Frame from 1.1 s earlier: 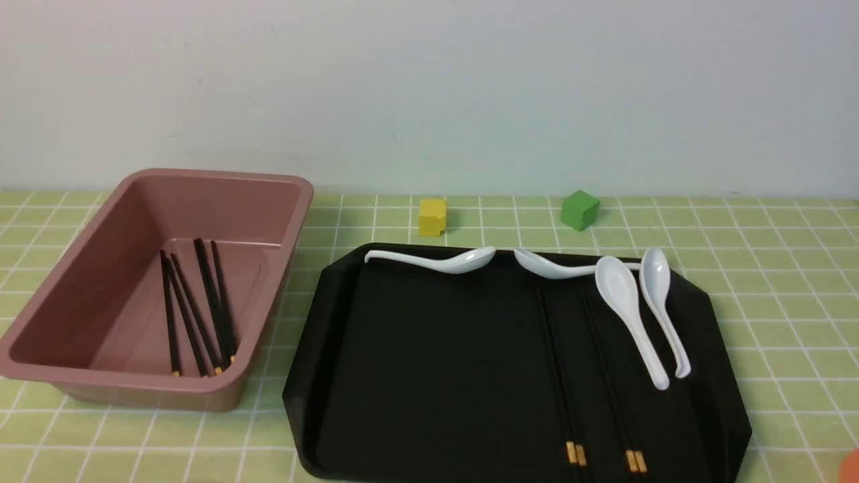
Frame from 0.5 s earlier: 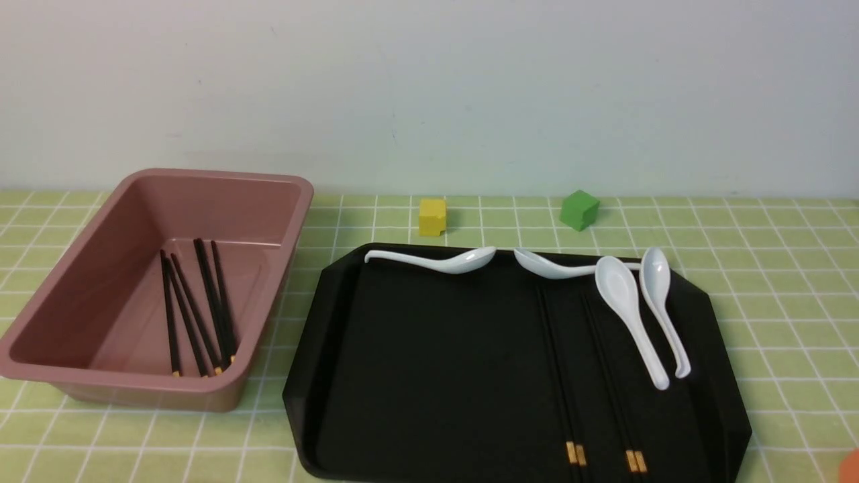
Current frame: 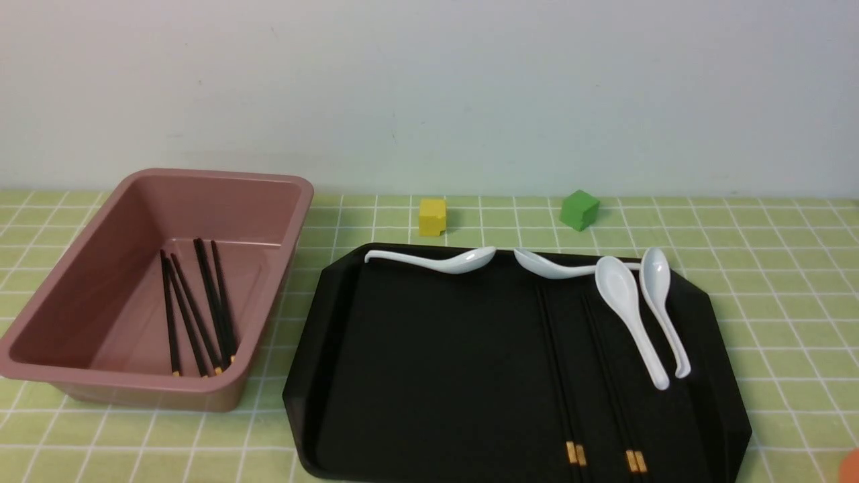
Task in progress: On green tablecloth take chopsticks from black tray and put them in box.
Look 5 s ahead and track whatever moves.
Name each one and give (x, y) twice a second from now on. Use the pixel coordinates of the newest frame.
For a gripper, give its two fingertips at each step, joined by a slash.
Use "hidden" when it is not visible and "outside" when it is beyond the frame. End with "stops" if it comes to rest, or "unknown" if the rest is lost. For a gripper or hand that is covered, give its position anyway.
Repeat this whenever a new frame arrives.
pair of black chopsticks with gold bands: (561, 378) (561, 378) (561, 378) (561, 378) (561, 378) (561, 378) (563, 379) (512, 327) (380, 196) (164, 196) (151, 241)
robot's right gripper: outside outside outside outside outside (608, 442)/(611, 442) (563, 391)/(594, 387) (567, 419)/(580, 417) (362, 224)/(375, 225) (167, 243)/(189, 238) (201, 222)/(207, 217)

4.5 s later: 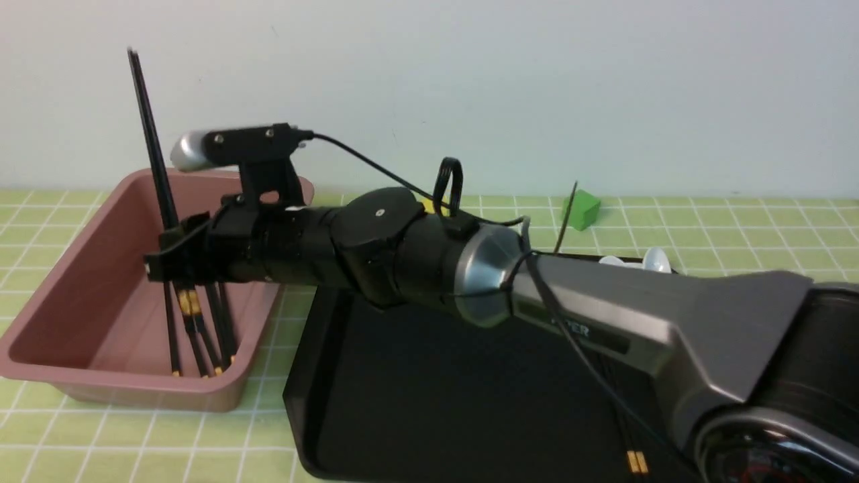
pair of black chopsticks with gold bands: (164, 196) (151, 241) (139, 286) (134, 305) stops
robot's right gripper: (167, 243)/(189, 238) (201, 222)/(207, 217) (786, 49)/(787, 48) (802, 228)/(804, 227) (797, 222)/(799, 221) (796, 223)/(800, 220) outside outside outside stops

